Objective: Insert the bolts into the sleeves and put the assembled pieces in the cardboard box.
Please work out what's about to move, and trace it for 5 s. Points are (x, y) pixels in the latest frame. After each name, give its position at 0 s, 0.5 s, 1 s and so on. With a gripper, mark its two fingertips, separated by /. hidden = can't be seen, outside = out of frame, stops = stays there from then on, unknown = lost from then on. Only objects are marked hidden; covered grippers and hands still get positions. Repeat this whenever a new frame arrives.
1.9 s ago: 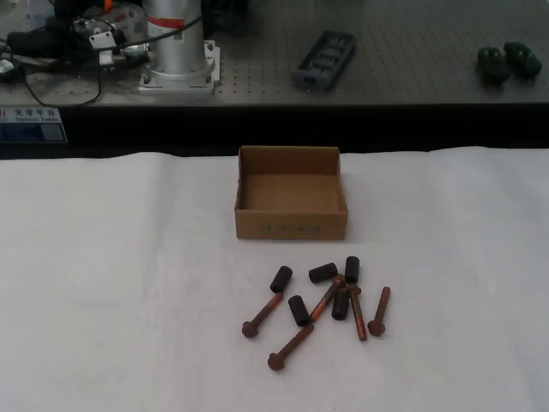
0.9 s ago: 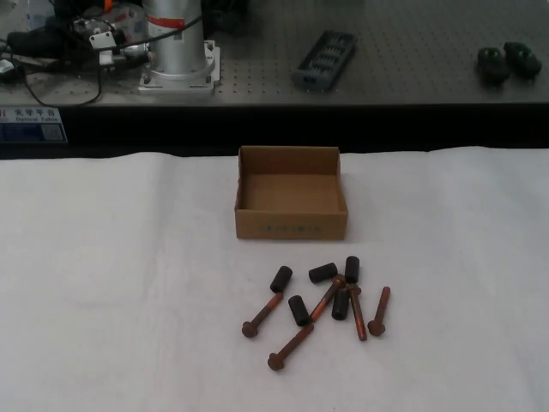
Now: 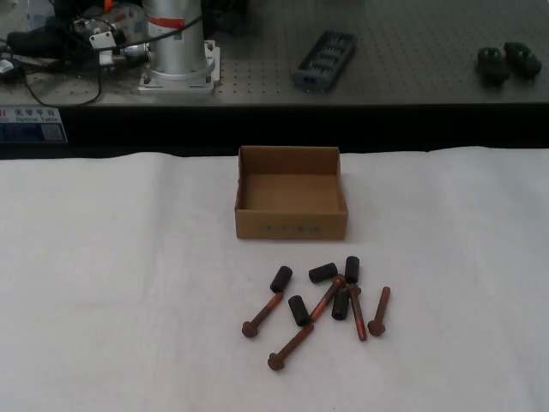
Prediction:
robot's left gripper: outside outside outside outside outside/(1, 387) outside/(1, 384) outside/(4, 385) outside/(8, 385) outside stops
robot's right gripper: outside outside outside outside outside outside (479, 247)/(494, 246) (439, 228)/(442, 205) (407, 296)/(394, 275) (412, 314)/(395, 297) (396, 320)/(379, 305)

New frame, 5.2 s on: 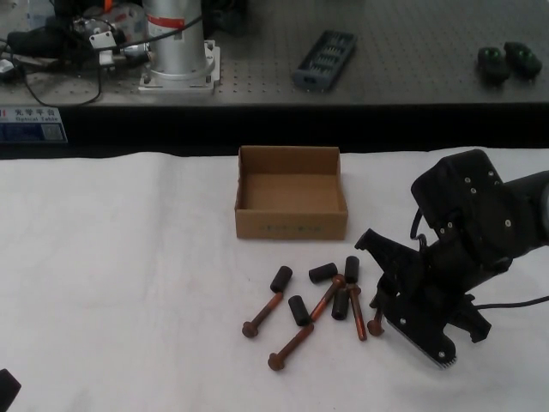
copper bolt: (380, 313) (383, 315) (373, 290) (429, 285) (485, 279) (547, 246) hidden hidden hidden hidden hidden
black sleeve: (281, 279) (281, 279) (281, 279) (281, 279) (281, 279) (281, 279) (281, 279) hidden hidden hidden (269, 273)
robot's left gripper: outside outside outside outside (93, 238)/(121, 238) (247, 212)/(273, 220) (283, 238)/(304, 246) (284, 255)/(303, 266) (288, 251)/(307, 261) (292, 253)/(304, 260) (280, 242)/(291, 248)
robot's right gripper: (396, 319)/(378, 304) (390, 318)/(386, 315) (387, 287)/(384, 283) (414, 249)/(416, 245) (481, 283)/(484, 279) outside outside outside outside outside outside

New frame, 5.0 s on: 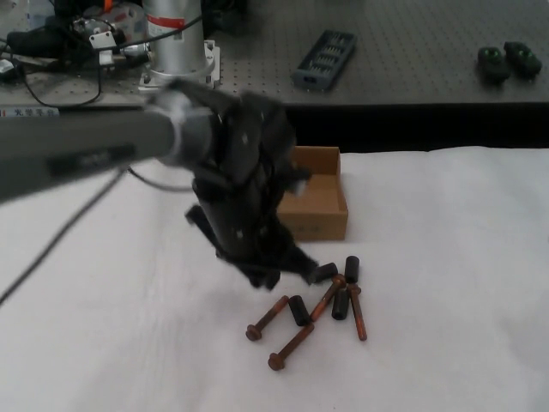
copper bolt: hidden (460, 215) (419, 178) (379, 140) (354, 117) (355, 114) (355, 115) (352, 128) (350, 141) (348, 131) (336, 134)
black sleeve: (269, 273) (276, 260) (296, 243) (315, 226) (328, 210) (332, 196) (336, 184) (337, 186) (338, 189) (337, 177) (331, 156)
robot's left gripper: (280, 242)/(291, 248) (289, 223)/(301, 231) (318, 203)/(324, 211) (318, 188)/(325, 196) (328, 168)/(335, 173) (329, 163)/(335, 167) (327, 145)/(334, 149) (326, 140)/(334, 144) (328, 148)/(335, 152) (327, 140)/(334, 144) (324, 118)/(332, 123)
robot's right gripper: outside (442, 203)/(447, 202) (372, 118)/(376, 120) (361, 114)/(364, 116) (350, 119)/(353, 122) (352, 117)/(355, 119) (352, 114)/(355, 116) (347, 131)/(350, 133) (342, 154)/(346, 155) (342, 143)/(346, 144) (337, 124)/(341, 125)

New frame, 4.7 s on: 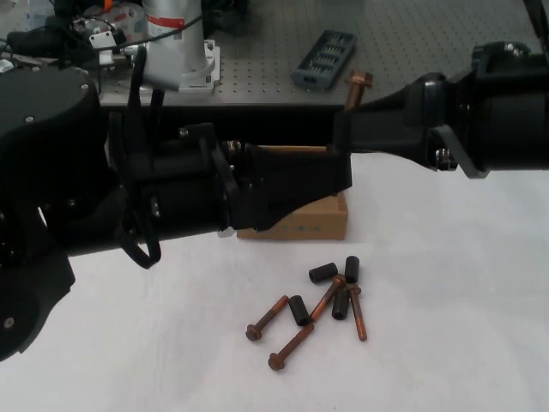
copper bolt: (347, 125) (329, 139) (314, 153) (301, 155) (291, 156) (294, 185) (298, 199) stops
black sleeve: (336, 170) (327, 147) (319, 138) (307, 140) (296, 147) (297, 179) (301, 194) stops
robot's left gripper: (326, 130)/(334, 134) (324, 118)/(332, 123) (316, 96)/(324, 100) (309, 116)/(320, 120) (294, 124)/(304, 124) (305, 153)/(314, 154) (295, 156)/(315, 158) (269, 159)/(269, 159) (206, 291)/(206, 292) (184, 286)/(185, 286) (189, 270)/(190, 271)
robot's right gripper: (340, 136)/(343, 137) (336, 124)/(342, 125) (324, 147)/(352, 154) (417, 197)/(445, 195) (547, 270)/outside (547, 270)/outside (547, 269)/outside outside outside outside (431, 289)/(449, 285)

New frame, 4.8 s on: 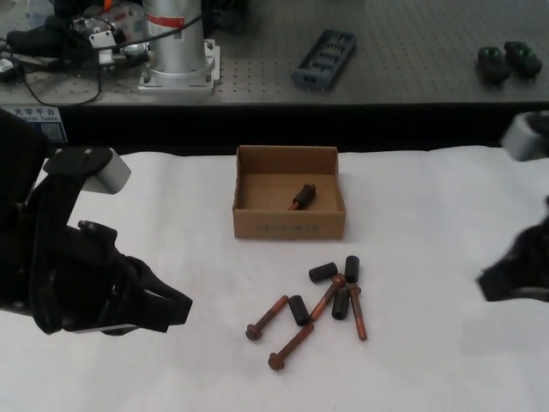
copper bolt: (358, 311) (358, 311) (358, 311) (358, 311) (358, 311) (358, 311) (367, 311) (428, 340) (513, 345) (536, 346) (538, 346)
robot's left gripper: (189, 272)/(189, 272) (190, 267)/(191, 267) (194, 251)/(195, 251) (194, 251)/(195, 251) (198, 236)/(198, 236) (200, 223)/(201, 223) (197, 220)/(197, 220) (221, 235)/(222, 235) (244, 287)/(269, 297) (316, 243)/(333, 258) (339, 232)/(350, 250)
robot's right gripper: (485, 296)/(487, 295) (382, 295)/(403, 292) (348, 297)/(367, 293) (350, 295)/(369, 290) (351, 315)/(369, 310) (350, 313)/(365, 309) (359, 307)/(363, 305) (420, 336)/(424, 334) (523, 349)/(528, 345) (533, 349)/(538, 346) (533, 349)/(537, 346)

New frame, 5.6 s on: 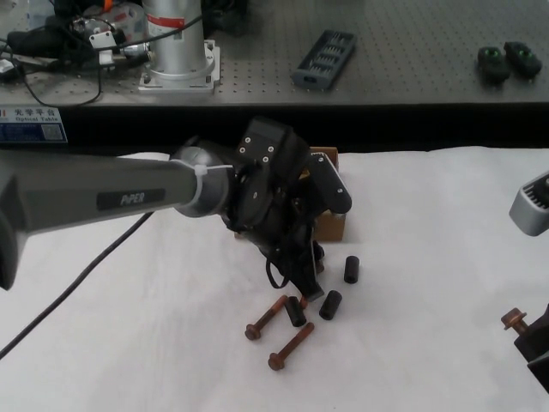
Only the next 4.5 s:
copper bolt: (538, 346) (538, 346) (535, 348) (534, 348) (534, 348) (534, 348) (530, 341) (474, 282) (383, 171) (353, 126)
black sleeve: (311, 256) (309, 254) (309, 253) (310, 254) (311, 254) (308, 254) (299, 247) (285, 249) (305, 233) (327, 208)
robot's left gripper: (322, 220)/(332, 239) (311, 214)/(320, 232) (297, 207)/(306, 225) (308, 222)/(316, 240) (313, 225)/(321, 242) (314, 229)/(320, 240) (304, 198)/(311, 208) (269, 242)/(280, 252) (300, 207)/(311, 216) (309, 193)/(319, 200)
robot's right gripper: (533, 349)/(537, 346) (533, 349)/(537, 346) (529, 352)/(534, 348) (529, 352)/(534, 348) (529, 352)/(534, 348) (529, 352)/(534, 348) (529, 352)/(534, 348) (459, 267)/(464, 265) (353, 139)/(356, 141) (349, 110)/(352, 113)

